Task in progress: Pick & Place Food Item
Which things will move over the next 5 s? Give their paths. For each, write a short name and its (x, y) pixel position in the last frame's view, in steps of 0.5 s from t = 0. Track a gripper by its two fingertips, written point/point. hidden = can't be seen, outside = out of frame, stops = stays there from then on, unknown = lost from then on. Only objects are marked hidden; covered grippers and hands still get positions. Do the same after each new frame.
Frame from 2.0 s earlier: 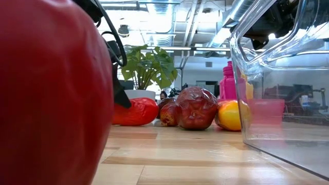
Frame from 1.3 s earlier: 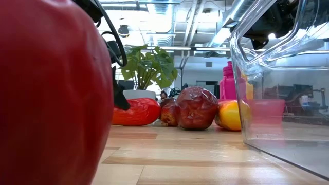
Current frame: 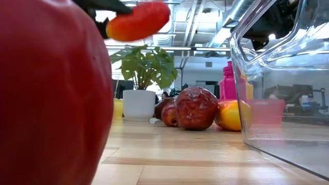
red-orange oblong fruit: (139, 22) (134, 9) (124, 13) (113, 20) (109, 34) (105, 49) hidden hidden hidden hidden hidden
robot's left gripper: (132, 33)/(132, 13) (129, 15)/outside (115, 14)/(124, 5) (103, 17)/(114, 14) (98, 28)/(110, 29) (91, 49)/(102, 52) (75, 76)/(88, 78) (71, 90)/(84, 90) (86, 77)/(98, 76) (82, 76)/(94, 77) (84, 82)/(95, 84)
robot's right gripper: (232, 33)/(232, 33) (232, 33)/(232, 33) (232, 34)/(232, 34) (232, 34)/(232, 34) (232, 34)/(232, 34) (232, 34)/(232, 34) (233, 34)/(233, 34) (233, 34)/(233, 34) (232, 34)/(232, 34) (228, 42)/(228, 42) (221, 53)/(221, 53)

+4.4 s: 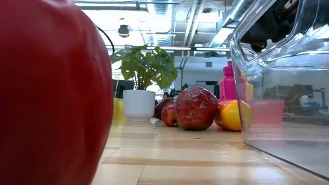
robot's left gripper: (84, 75)/(95, 76) (84, 80)/(94, 81) (84, 84)/(96, 86) (83, 84)/(97, 87) (94, 81)/(107, 82) (103, 66)/(113, 65) (113, 60)/(119, 56) (116, 52)/(119, 47) (108, 38)/(108, 29) (69, 45)/(65, 30) (53, 76)/(55, 68)
robot's right gripper: (229, 39)/(229, 39) (221, 54)/(221, 54) stops

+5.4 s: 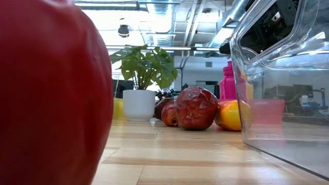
robot's left gripper: (40, 98)/(41, 96) (41, 108)/(41, 108) (57, 107)/(57, 107) (83, 109)/(83, 109) (107, 106)/(107, 106) (96, 87)/(96, 87) (86, 91)/(86, 91) (85, 105)/(85, 105) (83, 106)/(83, 106) (81, 108)/(81, 108) (79, 109)/(79, 109)

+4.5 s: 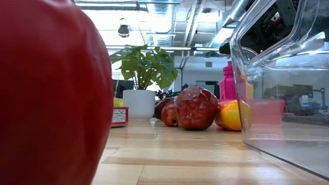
robot's left gripper: (81, 108)/(81, 108) (79, 109)/(79, 109) (68, 116)/(68, 116) (71, 114)/(71, 114) (80, 108)/(80, 108) (88, 101)/(88, 101) (93, 96)/(93, 96) (92, 104)/(92, 104) (92, 105)/(92, 105) (90, 105)/(90, 105) (84, 103)/(84, 103)

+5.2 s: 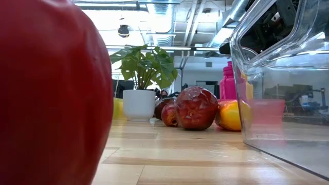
robot's left gripper: (83, 103)/(83, 103) (98, 97)/(98, 97) (101, 104)/(101, 104) (97, 108)/(97, 108) (102, 102)/(102, 102) (100, 107)/(100, 107) (105, 109)/(105, 109) (93, 83)/(93, 83) (74, 98)/(74, 98) (79, 105)/(79, 105) (76, 98)/(76, 98)

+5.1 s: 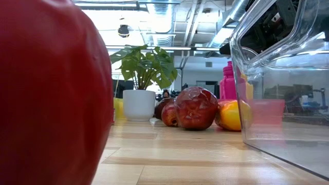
robot's left gripper: (74, 100)/(74, 100) (70, 102)/(70, 102) (67, 108)/(67, 108) (59, 113)/(59, 113) (62, 110)/(62, 110) (63, 110)/(63, 110) (63, 110)/(63, 110) (63, 110)/(63, 110) (54, 115)/(54, 115) (57, 106)/(57, 106) (58, 68)/(58, 68)
robot's right gripper: (221, 52)/(221, 52) (221, 52)/(221, 52) (221, 52)/(221, 52) (221, 52)/(221, 52) (221, 52)/(221, 52) (221, 52)/(221, 52) (221, 52)/(221, 52) (221, 51)/(221, 51) (221, 51)/(221, 51) (219, 51)/(219, 51) (216, 41)/(216, 41)

